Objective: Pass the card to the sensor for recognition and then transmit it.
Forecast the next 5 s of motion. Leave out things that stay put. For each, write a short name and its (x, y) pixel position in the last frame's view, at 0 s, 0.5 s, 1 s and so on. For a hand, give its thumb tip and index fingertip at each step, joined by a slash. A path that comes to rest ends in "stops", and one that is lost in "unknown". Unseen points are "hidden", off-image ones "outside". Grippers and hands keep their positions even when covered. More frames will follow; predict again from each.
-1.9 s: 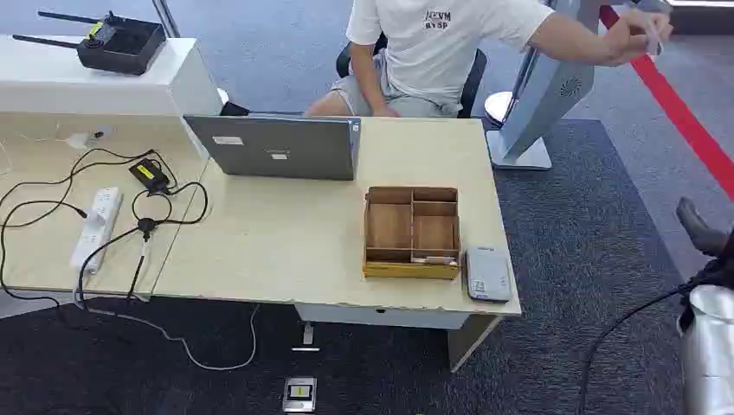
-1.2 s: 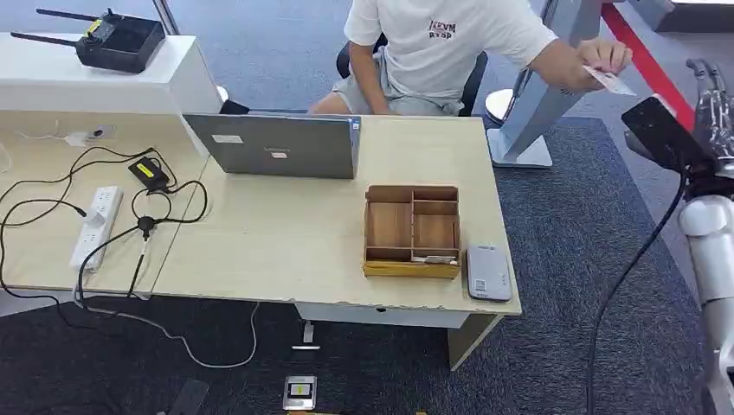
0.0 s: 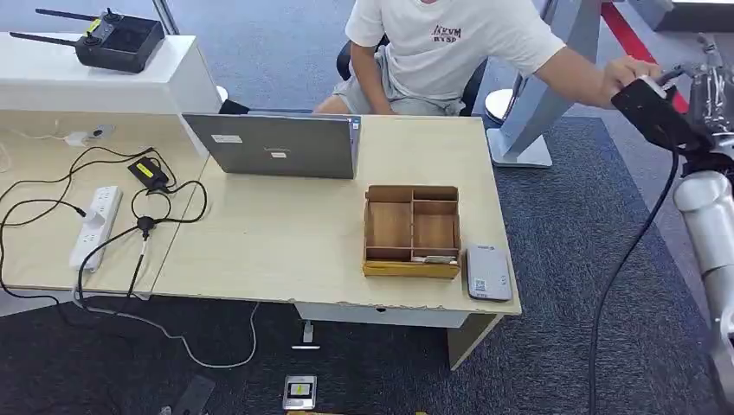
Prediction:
white ID card: (654, 88) (615, 148) (576, 207) (551, 224) (526, 241) (524, 247) (522, 248) (508, 253) (493, 261) (491, 266) (536, 183)
robot hand: (654, 97)/(658, 80) (617, 154)/(622, 135) (580, 210)/(585, 190) (556, 226)/(558, 206) (532, 243)/(531, 223) (532, 248)/(533, 227) (530, 249)/(531, 227) (515, 255)/(516, 234) (500, 264)/(500, 246) (498, 267)/(498, 249) (542, 183)/(542, 162)
human hand on the right: (634, 92)/(638, 80) (531, 110)/(535, 114) (428, 128)/(432, 148) (428, 128)/(432, 148) (428, 128)/(432, 148) (428, 128)/(432, 148) (428, 128)/(432, 148) (428, 128)/(432, 148) (427, 130)/(430, 149) (422, 134)/(425, 155) (421, 144)/(425, 166)
human hand on the left: (397, 114)/(392, 124) (397, 113)/(393, 124) (397, 112)/(393, 124) (397, 112)/(393, 124) (397, 112)/(393, 124) (397, 112)/(393, 124) (397, 112)/(393, 124) (397, 112)/(393, 124) (397, 112)/(396, 124) (417, 112)/(417, 122) (437, 95)/(442, 107)

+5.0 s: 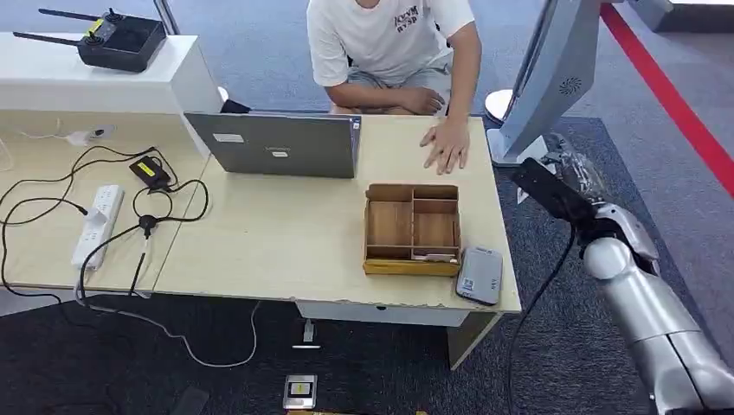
white ID card: (536, 183) (515, 135) (490, 111) (459, 124) (445, 134) (446, 140) stops
robot hand: (542, 183)/(542, 162) (526, 131)/(527, 109) (504, 108)/(511, 80) (474, 130)/(492, 88) (460, 168)/(476, 116) (457, 221)/(468, 167) (455, 256)/(466, 198) (461, 257)/(477, 196) (450, 264)/(460, 205) (439, 271)/(445, 210) (429, 272)/(429, 216)
human hand on the right: (421, 144)/(425, 166) (463, 122)/(471, 136) (479, 112)/(488, 121) (455, 120)/(462, 129) (446, 127)/(453, 136) (445, 132)/(452, 140) (446, 133)/(455, 143) (444, 133)/(457, 142) (445, 134)/(458, 142) stops
human hand on the left: (437, 95)/(442, 107) (417, 106)/(418, 117) (403, 112)/(401, 123) (398, 111)/(395, 123) outside outside outside outside (357, 99)/(357, 114) stops

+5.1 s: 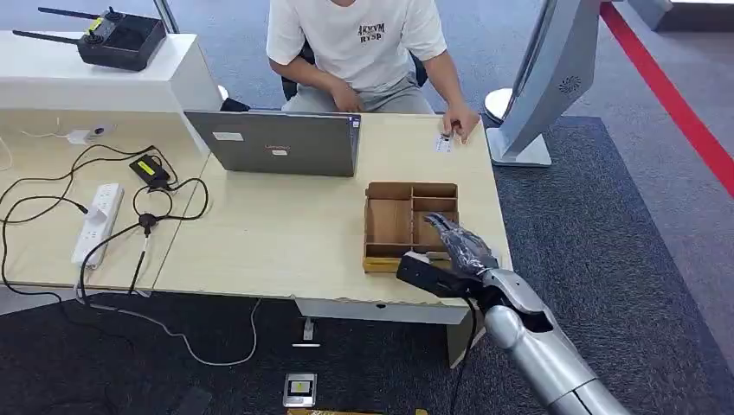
robot hand: (427, 272)/(425, 217) (424, 272)/(421, 220) (428, 269)/(423, 217) (434, 266)/(426, 212) (432, 270)/(424, 212) (429, 276)/(420, 214) (433, 277)/(426, 215) (440, 277)/(435, 218) (442, 278)/(437, 222) (439, 276)/(434, 218) (436, 274)/(431, 216)

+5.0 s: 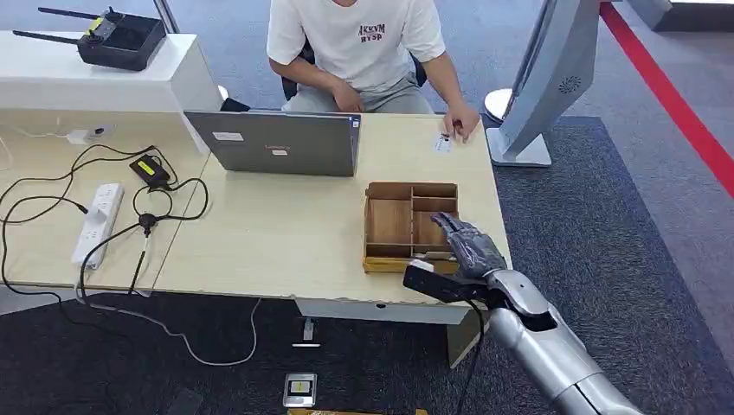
brown patterned card: (439, 256) (438, 257) (437, 258) hidden hidden hidden hidden (429, 144) (413, 180) (413, 171) (395, 97)
robot hand: (436, 274)/(431, 216) (435, 270)/(431, 235) (436, 264)/(431, 250) (456, 224)/(452, 205) (470, 173)/(466, 147) (487, 98)/(484, 74) (473, 117)/(471, 97) (475, 124)/(487, 56) (572, 98)/(614, 7) (717, 183)/(732, 103) outside
human hand on the right: (450, 134)/(464, 142) (450, 134)/(464, 142) (449, 130)/(463, 137) (436, 68)/(447, 74) (419, 92)/(429, 110) (462, 85)/(482, 80) (453, 106)/(471, 103) (425, 136)/(437, 150) (417, 172)/(427, 180) (420, 165)/(427, 173) (401, 100)/(403, 109)
human hand on the left: (358, 99)/(361, 111) (358, 99)/(361, 111) (358, 99)/(361, 111) (358, 99)/(361, 111) (357, 99)/(359, 111) (356, 99)/(359, 111) (354, 98)/(355, 111) (353, 97)/(354, 111) (353, 97)/(356, 111) (353, 97)/(356, 111) (374, 71)/(374, 87)

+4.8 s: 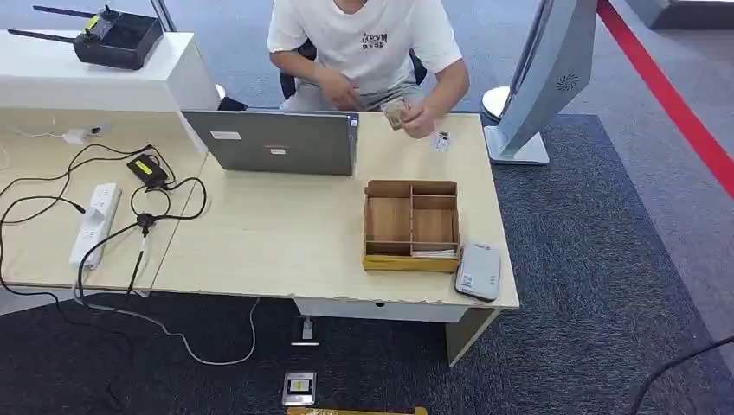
brown patterned card: (396, 114) (393, 79) (410, 168) (424, 243) (427, 250) stops
human hand on the right: (401, 117)/(405, 125) (400, 81)/(400, 91) (425, 139)/(431, 158) (445, 186)/(455, 212) (439, 182)/(453, 210) (436, 181)/(450, 209) stops
human hand on the left: (354, 89)/(359, 107) (396, 50)/(391, 64) (412, 149)/(414, 160) (427, 230)/(434, 242) (427, 239)/(435, 252) (426, 244)/(434, 257) (424, 244)/(432, 257) (426, 243)/(433, 255) (429, 238)/(435, 256) (432, 230)/(438, 259) (437, 225)/(444, 261)

